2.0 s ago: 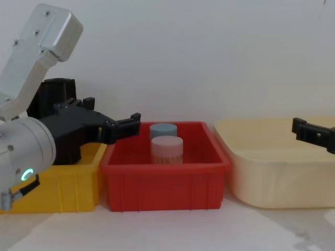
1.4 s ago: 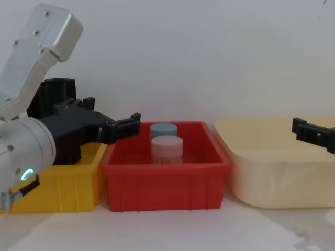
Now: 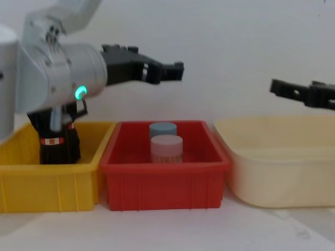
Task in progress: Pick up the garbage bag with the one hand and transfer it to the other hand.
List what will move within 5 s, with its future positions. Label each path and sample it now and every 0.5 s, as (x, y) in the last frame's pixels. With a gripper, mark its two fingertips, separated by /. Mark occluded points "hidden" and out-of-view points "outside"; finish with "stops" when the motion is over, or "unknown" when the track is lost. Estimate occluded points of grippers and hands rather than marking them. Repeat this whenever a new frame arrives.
robot's left gripper: (138, 47)/(181, 64) (82, 21)/(126, 34) (34, 45)/(77, 50) (11, 76)/(53, 78) (18, 93)/(58, 96) (35, 99)/(73, 101) (52, 98)/(87, 100) (57, 97)/(92, 99) stops
robot's right gripper: (272, 82)/(311, 82) (216, 44)/(252, 48) (180, 48)/(216, 50) (165, 64)/(202, 63) (163, 75)/(199, 73) (161, 84)/(197, 81) (159, 91)/(194, 88) (152, 108)/(186, 102) (145, 123)/(177, 115) (143, 135)/(175, 125) (140, 142)/(172, 131)

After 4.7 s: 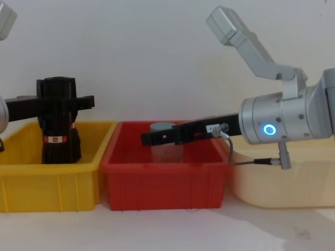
black garbage bag roll: (55, 128) (55, 128) (56, 128) (58, 128) (62, 128) (63, 128) (63, 124) (67, 93) (84, 48) (118, 11) (161, 1)
pink-lidded toothpick jar: (167, 161) (167, 161) (166, 161) (164, 161) (163, 161) (163, 161) (164, 157) (170, 122) (193, 68) (244, 24) (287, 17)
robot's left gripper: (59, 97)/(93, 99) (58, 96)/(93, 99) (58, 96)/(93, 99) (63, 97)/(89, 98) (68, 97)/(84, 98) (68, 97)/(83, 98) (68, 97)/(83, 98) (70, 66)/(85, 68) (86, 7)/(101, 10) outside outside
robot's right gripper: (142, 137)/(174, 128) (140, 145)/(172, 134) (143, 145)/(174, 134) (148, 143)/(169, 135) (149, 143)/(170, 135) (149, 143)/(170, 135) (149, 143)/(170, 135) (153, 104)/(174, 97) (176, 38)/(199, 33) outside outside

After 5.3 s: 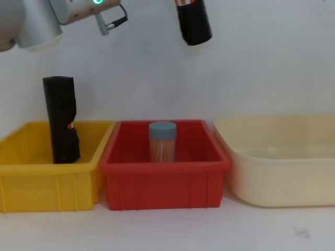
black garbage bag roll: (187, 0) (204, 0) (208, 0) stops
robot's right gripper: outside outside outside (313, 24)/outside (248, 1)/outside outside (203, 5)/outside (194, 12)/outside (193, 12)/outside (195, 10)/outside (196, 11)/outside

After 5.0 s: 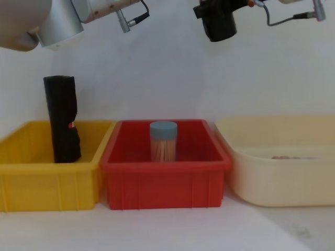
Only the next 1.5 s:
black garbage bag roll: (210, 0) (245, 1) (284, 66) (322, 131)
robot's right gripper: (196, 11)/outside (234, 20)/(250, 8) (290, 43)/(318, 25) outside

